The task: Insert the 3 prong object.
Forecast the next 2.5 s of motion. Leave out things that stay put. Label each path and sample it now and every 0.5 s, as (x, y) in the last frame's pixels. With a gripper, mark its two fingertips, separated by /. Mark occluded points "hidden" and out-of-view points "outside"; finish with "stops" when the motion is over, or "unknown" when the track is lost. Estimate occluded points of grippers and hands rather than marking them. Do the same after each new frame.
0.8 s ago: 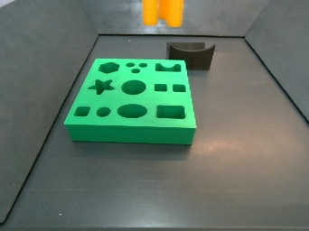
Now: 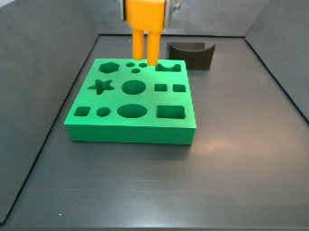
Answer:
orange three-prong peg: (145, 23) (136, 24) (134, 24) (136, 30) (137, 40) (137, 41)
robot gripper: (124, 20)/(167, 27) (119, 19)/(153, 29) (120, 19)/(147, 29) (124, 24)/(145, 35) (126, 34)/(143, 44) (126, 36)/(143, 46)

